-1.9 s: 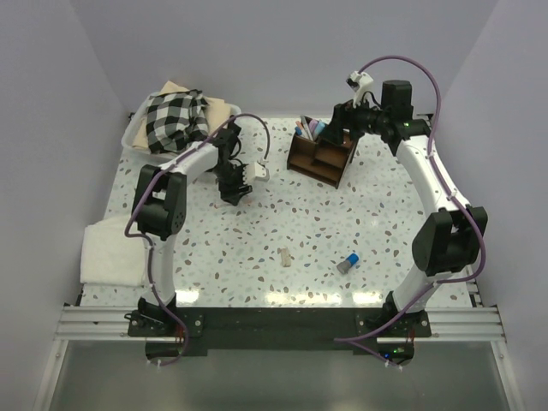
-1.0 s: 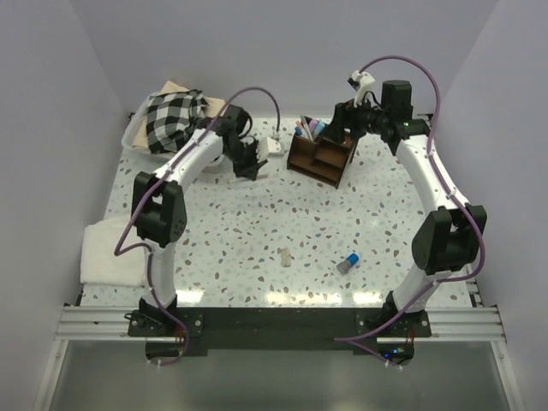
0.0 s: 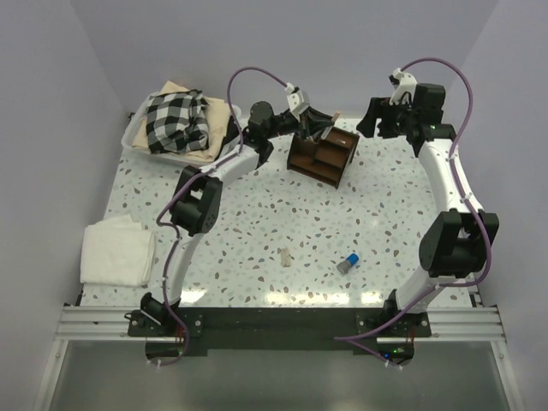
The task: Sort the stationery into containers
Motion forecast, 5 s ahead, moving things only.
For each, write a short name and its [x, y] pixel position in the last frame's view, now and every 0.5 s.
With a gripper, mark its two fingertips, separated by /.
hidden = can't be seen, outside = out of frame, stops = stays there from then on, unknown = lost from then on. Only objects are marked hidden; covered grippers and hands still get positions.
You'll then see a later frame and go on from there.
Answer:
white pen with peach cap: [330, 125] [326, 124] [316, 127] [305, 133] stops
blue and grey glue stick: [347, 263] [347, 263] [347, 263] [347, 263] [347, 263] [347, 263] [347, 263] [347, 263] [343, 260] [339, 256] [335, 252]
robot's left gripper: [333, 120]/[333, 121] [329, 120]/[330, 120] [320, 116]/[324, 123] [309, 112]/[317, 126] [273, 122]/[286, 143] [244, 189]/[260, 204] [243, 174]/[259, 189] [241, 168]/[258, 182] [241, 169]/[258, 183] [242, 171]/[259, 185] [242, 174]/[259, 188]
robot's right gripper: [357, 127]/[377, 125] [357, 130]/[377, 129] [357, 130]/[376, 129] [356, 132]/[375, 130] [356, 170]/[373, 163] [354, 207]/[373, 215] [363, 230]/[382, 243] [363, 254]/[381, 268] [350, 247]/[365, 262] [340, 242]/[353, 256] [338, 241]/[347, 251]

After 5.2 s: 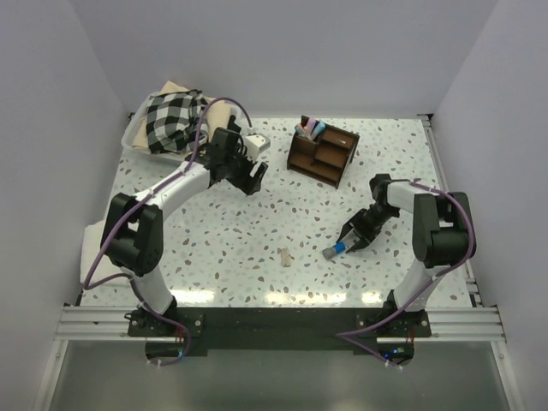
blue and grey glue stick: [334, 250] [332, 249] [326, 246] [329, 215] [334, 178] [338, 146] hidden hidden hidden hidden [336, 149]
robot's left gripper: [243, 175]/[259, 188] [243, 175]/[260, 188] [243, 175]/[260, 188] [243, 174]/[259, 187] [243, 165]/[260, 180] [243, 166]/[260, 180] [242, 164]/[259, 179] [241, 164]/[259, 179] [241, 164]/[258, 180] [233, 162]/[253, 180] [245, 187]/[262, 202]
robot's right gripper: [337, 242]/[346, 251] [333, 239]/[341, 248] [328, 238]/[333, 243] [324, 177]/[330, 181] [338, 126]/[346, 125] [334, 134]/[342, 132] [329, 136]/[337, 133] [330, 140]/[337, 137] [330, 142]/[338, 140] [327, 147]/[342, 142] [340, 135]/[358, 131]

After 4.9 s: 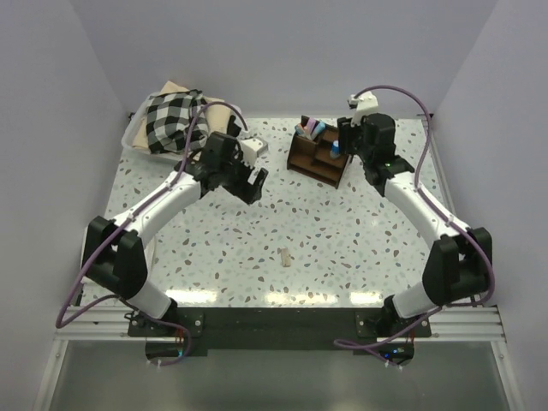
beige eraser: [285, 257] [285, 257] [285, 257] [285, 257] hidden hidden [289, 251] [301, 230] [315, 203] [322, 174] [316, 166]
robot's left gripper: [241, 182]/[261, 197] [263, 203]/[253, 221] [279, 236]/[266, 243] [291, 239]/[279, 245] [291, 246]/[280, 251] [288, 250]/[281, 252] [287, 246]/[282, 249] [292, 228]/[292, 232] [304, 206]/[307, 208] [310, 179]/[314, 181] [308, 171]/[313, 173]
robot's right gripper: [339, 135]/[356, 131] [351, 159]/[376, 152] [369, 145]/[392, 148] [372, 147]/[394, 149] [375, 150]/[396, 153] [376, 151]/[397, 155] [377, 153]/[398, 157] [376, 154]/[395, 160] [397, 139]/[423, 144] stops

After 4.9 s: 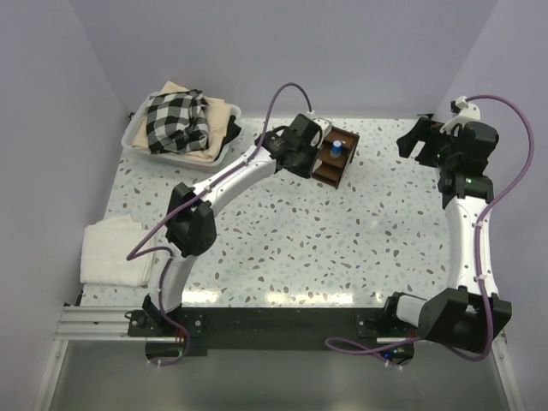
robot's left gripper: [305, 172]/[310, 174] [306, 176]/[311, 178] [305, 179]/[310, 181] [309, 174]/[314, 176] [312, 169]/[317, 171] [315, 167]/[320, 169] [306, 161]/[322, 168] [241, 126]/[268, 139] [247, 130]/[261, 137] [273, 139]/[273, 139] [284, 143]/[284, 143]
robot's right gripper: [399, 140]/[426, 146] [399, 140]/[426, 146] [397, 143]/[423, 149] [395, 147]/[421, 154] [395, 148]/[420, 155] [395, 149]/[420, 155] [394, 150]/[419, 157] [386, 175]/[414, 181] [374, 183]/[404, 186] [359, 154]/[387, 155] [358, 139]/[384, 140]

